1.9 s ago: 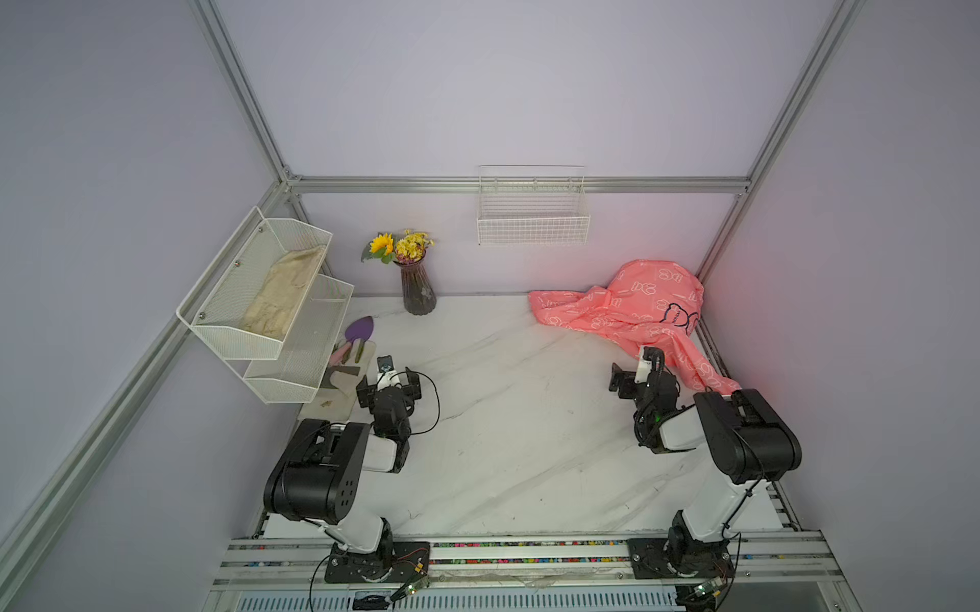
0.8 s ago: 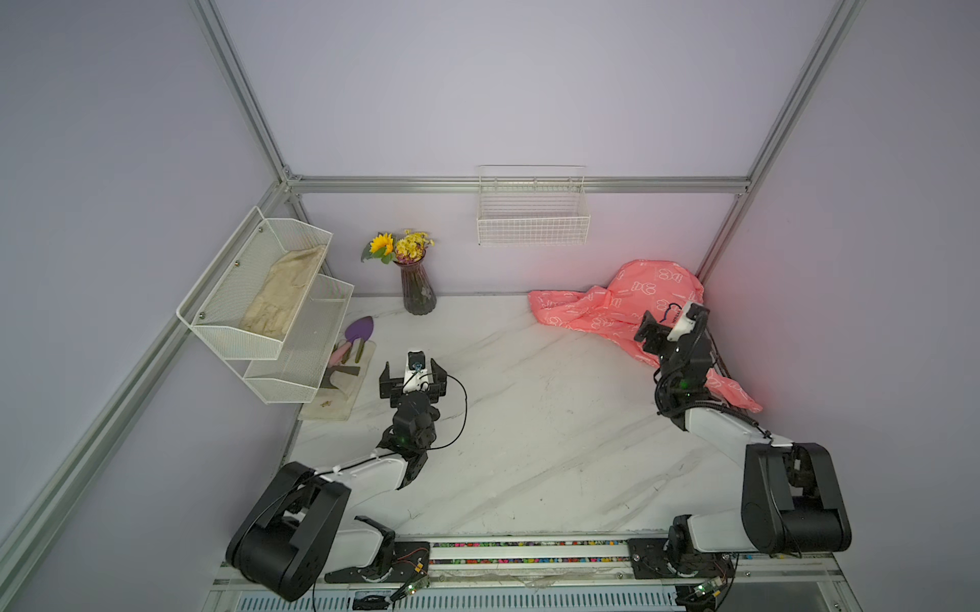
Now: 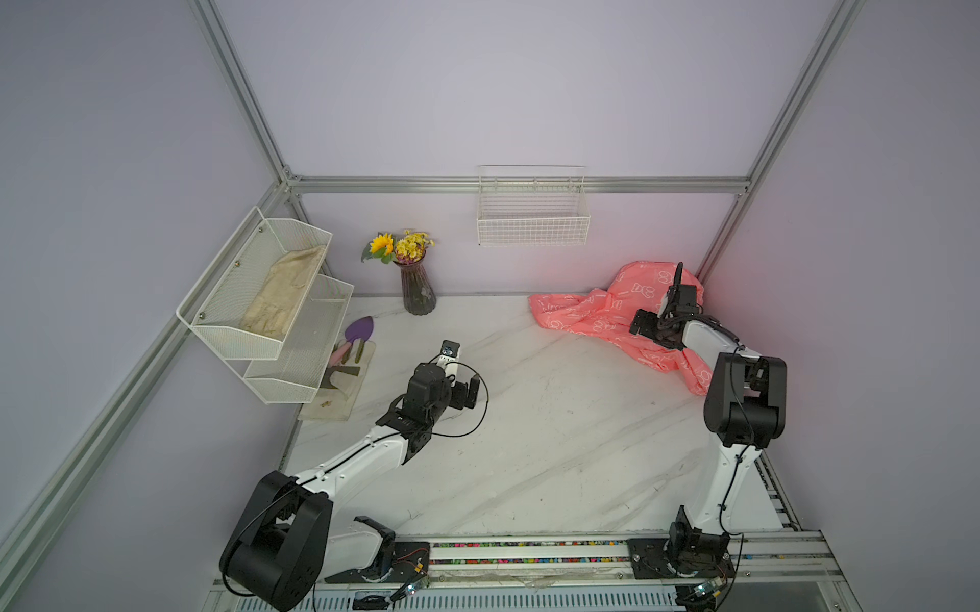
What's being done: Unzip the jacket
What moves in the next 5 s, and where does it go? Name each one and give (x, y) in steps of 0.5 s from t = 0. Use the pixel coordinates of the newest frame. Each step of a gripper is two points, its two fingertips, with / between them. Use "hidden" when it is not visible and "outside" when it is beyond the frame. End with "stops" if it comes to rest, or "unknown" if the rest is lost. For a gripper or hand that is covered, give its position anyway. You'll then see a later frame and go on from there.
pink hooded jacket: (643, 318) (643, 320) (633, 321) (612, 352) (597, 377) (602, 375) (600, 375) (585, 385) (563, 398) (562, 423) (561, 442)
robot's left gripper: (441, 365)/(478, 377) (465, 375)/(497, 391) (470, 370)/(503, 386) (472, 361)/(506, 377) (452, 361)/(490, 370) (402, 367)/(445, 362) (394, 381)/(436, 374) (440, 374)/(478, 383) (480, 348)/(499, 377) (535, 340)/(535, 374) (581, 337)/(574, 365)
robot's right gripper: (633, 325)/(662, 337) (652, 340)/(687, 348) (627, 348)/(627, 348) (580, 328)/(581, 328) (585, 380)/(617, 374) (491, 417)/(517, 392) (484, 384)/(488, 382) (524, 294)/(525, 293) (580, 329)/(580, 328) (586, 362)/(586, 361) (590, 357)/(590, 356)

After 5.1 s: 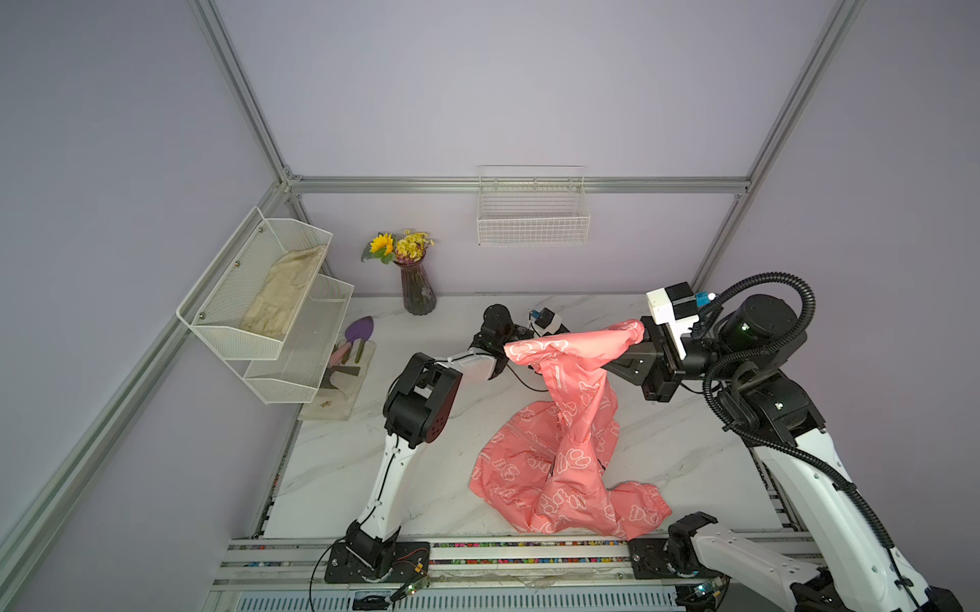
pink hooded jacket: (560, 445) (563, 428) (545, 389) (531, 349) (551, 303) (541, 386) (525, 438) (524, 439) (524, 439) (524, 439) (548, 410)
robot's left gripper: (584, 347)/(575, 369) (557, 337)/(556, 338) (482, 289)/(482, 290) (476, 288)/(477, 289) (449, 285)/(450, 286) (470, 340)/(470, 341) (453, 377)/(457, 379) (414, 344)/(448, 354) (422, 374)/(456, 371) (446, 383)/(471, 378) (451, 387)/(472, 383)
robot's right gripper: (590, 356)/(590, 355) (604, 319)/(604, 318) (587, 285)/(587, 284) (585, 259)/(586, 258) (664, 200)/(665, 199) (616, 224)/(617, 223) (547, 324)/(549, 323) (588, 302)/(615, 303) (607, 365)/(629, 381) (595, 391)/(611, 407) (607, 355)/(608, 355)

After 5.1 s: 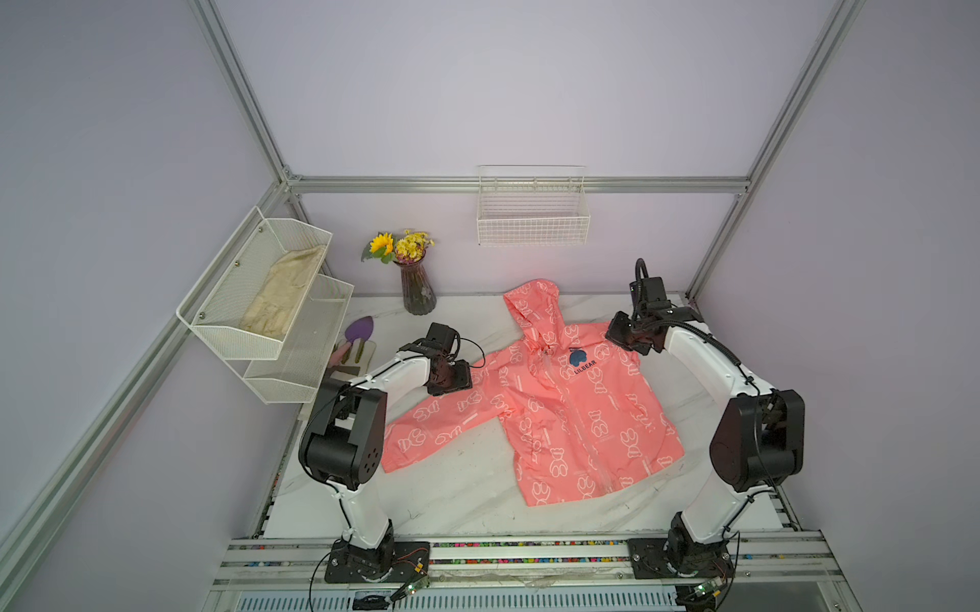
pink hooded jacket: (556, 401) (535, 408) (524, 412) (524, 411) (524, 409) (527, 405) (533, 399) (535, 399) (537, 399) (529, 387) (517, 378)
robot's left gripper: (451, 388)/(471, 383) (448, 388)/(467, 383) (447, 383)/(466, 378) (448, 384)/(466, 379) (448, 392)/(465, 386) (446, 398)/(462, 391) (432, 398)/(448, 392) (420, 386)/(450, 376) (475, 435)/(500, 425) (471, 394)/(478, 390) (433, 390)/(458, 377)
robot's right gripper: (612, 338)/(613, 339) (505, 394)/(515, 393) (553, 333)/(574, 342) (563, 364)/(578, 376) (562, 363)/(563, 364) (601, 323)/(601, 324) (693, 328)/(696, 328) (655, 328)/(689, 337) (601, 391)/(629, 400) (582, 382)/(585, 384) (575, 370)/(592, 380)

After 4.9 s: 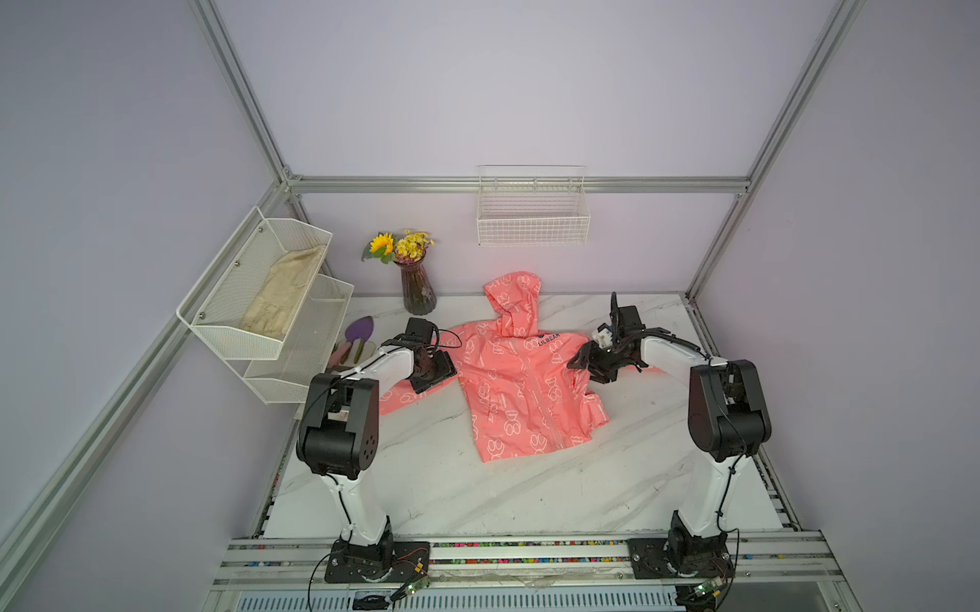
pink hooded jacket: (516, 376) (521, 384) (522, 384) (522, 392) (521, 402) stops
robot's left gripper: (432, 385)/(454, 373) (464, 438)/(495, 424) (479, 437)/(494, 427) (470, 446)/(473, 445) (434, 471)/(459, 462) (452, 425)/(478, 417) (480, 414)/(499, 409) (480, 420)/(494, 415) (478, 422)/(490, 417) stops
robot's right gripper: (569, 366)/(581, 375) (596, 358)/(625, 368) (600, 405)/(626, 415) (612, 427)/(612, 427) (610, 373)/(631, 388) (646, 336)/(666, 356) (649, 335)/(669, 353) (655, 336)/(655, 337) (652, 316)/(652, 317) (673, 372)/(676, 377) (694, 353)/(709, 380)

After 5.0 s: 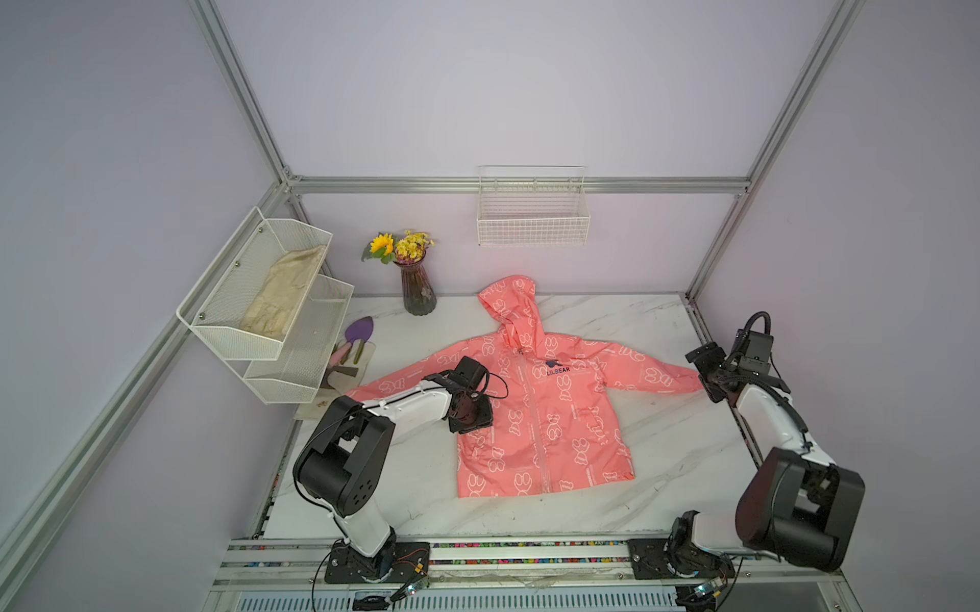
pink hooded jacket: (527, 401) (527, 401) (528, 400) (538, 399) (539, 399) (539, 399) (537, 417) (534, 433) stops
robot's left gripper: (476, 426)/(490, 422) (475, 425)/(491, 421) (476, 424)/(492, 419) (478, 417)/(494, 412) (476, 402)/(491, 396) (473, 370)/(481, 367) (458, 384)/(463, 381) (440, 402)/(452, 395) (437, 362)/(469, 347) (446, 369)/(472, 355) (450, 371)/(474, 358)
robot's right gripper: (692, 354)/(707, 381) (682, 369)/(698, 393) (681, 374)/(681, 375) (702, 360)/(705, 366) (714, 358)/(721, 373) (600, 331)/(605, 335) (601, 372)/(602, 372) (600, 356)/(612, 364) (512, 331)/(530, 330) (514, 342)/(526, 339) (515, 343)/(518, 342)

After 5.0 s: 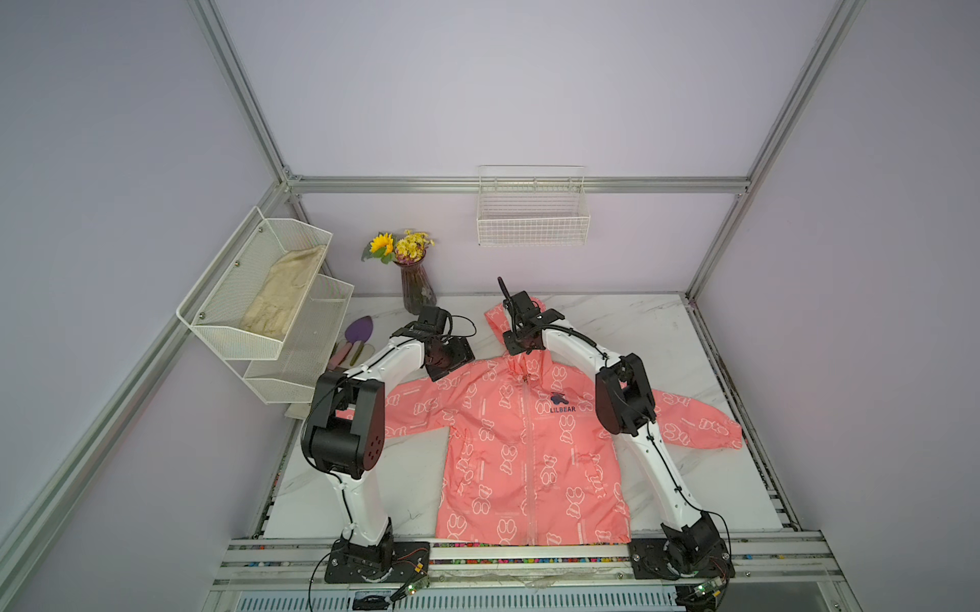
robot's left gripper: (450, 371)/(474, 358) (459, 361)/(482, 348) (484, 357)/(505, 344) (494, 343)/(513, 331) (495, 336)/(513, 326) (495, 337)/(514, 328) (490, 342)/(509, 333) (490, 342)/(509, 333) (494, 339)/(515, 329) (500, 327)/(524, 325) (504, 321)/(521, 320)
robot's right gripper: (515, 343)/(518, 342) (527, 319)/(527, 319) (561, 325)/(561, 325) (574, 340)/(574, 340) (571, 325)/(587, 329) (519, 341)/(537, 332) (537, 336)/(554, 327) (543, 336)/(553, 329) (557, 316)/(558, 316) (557, 294)/(558, 294) (554, 295)/(554, 295)

